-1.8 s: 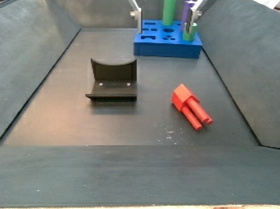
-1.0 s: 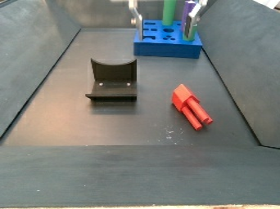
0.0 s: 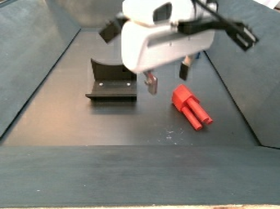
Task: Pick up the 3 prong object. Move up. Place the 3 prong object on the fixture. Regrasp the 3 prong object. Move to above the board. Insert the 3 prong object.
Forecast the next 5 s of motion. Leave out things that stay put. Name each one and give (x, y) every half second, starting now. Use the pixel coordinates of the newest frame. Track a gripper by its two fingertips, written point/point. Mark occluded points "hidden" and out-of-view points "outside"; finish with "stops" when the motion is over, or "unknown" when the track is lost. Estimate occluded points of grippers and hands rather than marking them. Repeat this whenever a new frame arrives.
red three-prong object: (189, 105) (190, 105) (191, 106) (189, 105) (189, 103) (192, 98) (196, 82) (203, 63) (207, 40) (189, 23) (160, 17)
gripper: (156, 94)/(182, 82) (166, 105)/(190, 93) (177, 108)/(187, 103) (176, 107)/(186, 102) (176, 106)/(187, 101) (178, 100)/(188, 95) (180, 86)/(191, 80) (183, 68)/(196, 63) (189, 45)/(202, 41) (169, 30)/(185, 30) (147, 24)/(164, 25)

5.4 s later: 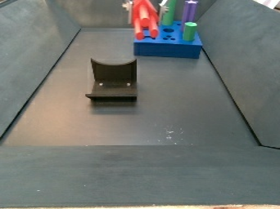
red three-prong object: (145, 15) (129, 16) (118, 19) (111, 20) (112, 28) (114, 51) (113, 70) stops
gripper: (135, 23)/(151, 24) (121, 22)/(138, 23) (109, 21)/(126, 22) (104, 19)/(121, 19) (105, 23)/(122, 23) (106, 50)/(121, 49) (106, 64)/(120, 64) (97, 64)/(128, 64) (92, 45)/(126, 44) (89, 23)/(126, 22) (92, 6)/(128, 4)

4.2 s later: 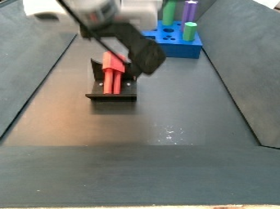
gripper: (90, 34)/(126, 34) (90, 9)/(126, 7) (92, 7)/(128, 4) (92, 9)/(128, 5) (91, 10)/(129, 6) (91, 8)/(130, 5) (91, 6)/(131, 4) (94, 16)/(132, 13) (98, 45)/(133, 42) (100, 65)/(132, 63) (99, 71)/(130, 69)

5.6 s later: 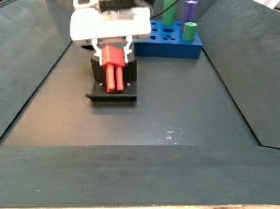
red three-prong object: (113, 66) (117, 45) hidden hidden hidden hidden hidden hidden hidden hidden (162, 1)
gripper: (109, 64)/(123, 63) (111, 43)/(127, 40) (112, 15)/(129, 12) outside outside outside outside outside outside outside outside

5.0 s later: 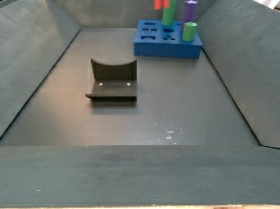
red three-prong object: (162, 1) (166, 3) (164, 6) (165, 10) (166, 14) (170, 14) (170, 18) (169, 19) stops
gripper: outside outside outside (161, 2)/(170, 3) (165, 8)/(173, 10) (168, 10)/(176, 13) (169, 13)/(176, 15) (168, 15)/(175, 17) (166, 16)/(173, 18) (169, 17)/(176, 19) (169, 16)/(176, 18)

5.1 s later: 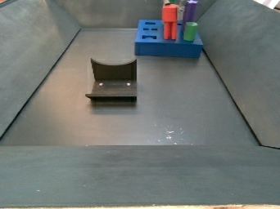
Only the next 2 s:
red three-prong object: (170, 21) (170, 21) (170, 21) (171, 27) (171, 31)
gripper: (169, 16)/(176, 18) (169, 16)/(176, 18) (168, 16)/(176, 18) (168, 25)/(176, 28) (169, 32)/(177, 35)

